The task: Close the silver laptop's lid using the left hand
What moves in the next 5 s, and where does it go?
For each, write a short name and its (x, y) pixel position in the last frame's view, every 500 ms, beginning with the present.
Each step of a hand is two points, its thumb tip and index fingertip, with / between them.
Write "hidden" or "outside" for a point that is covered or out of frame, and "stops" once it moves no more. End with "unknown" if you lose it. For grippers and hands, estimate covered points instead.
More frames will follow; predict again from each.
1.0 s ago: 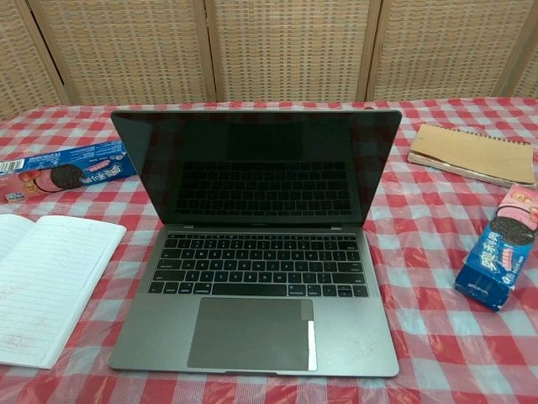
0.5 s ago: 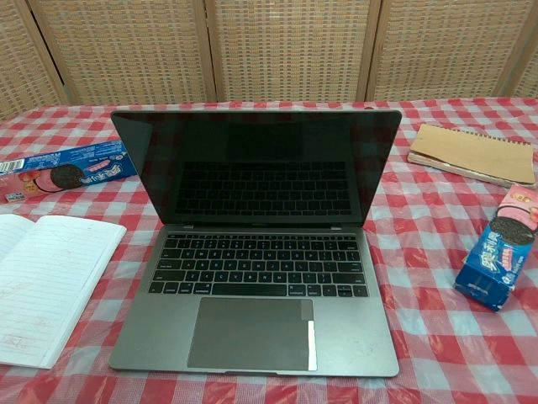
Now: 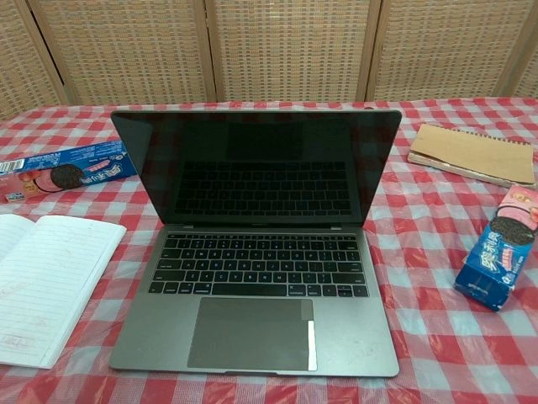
silver laptop: (256, 242) (256, 242) (256, 242) (256, 242) (256, 242) (256, 242) (256, 253) (255, 271) (254, 290) (254, 301) (255, 301)
left robot hand: outside outside (0, 46)/(39, 35) (51, 35)/(150, 33) (122, 45)/(204, 64) (167, 72)/(231, 107) (199, 89)/(241, 138) (202, 109)/(237, 171) (197, 160)/(229, 223) (189, 224)/(216, 287) (189, 265)/(213, 325)

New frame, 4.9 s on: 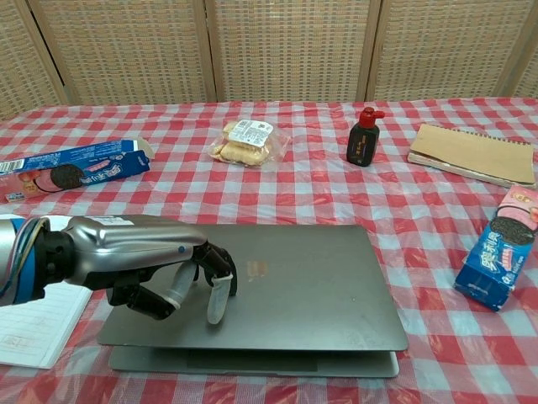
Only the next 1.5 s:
left robot hand: (190, 262)/(214, 322) (187, 278)/(211, 335) (185, 270)/(234, 256) (37, 178)/(74, 141)

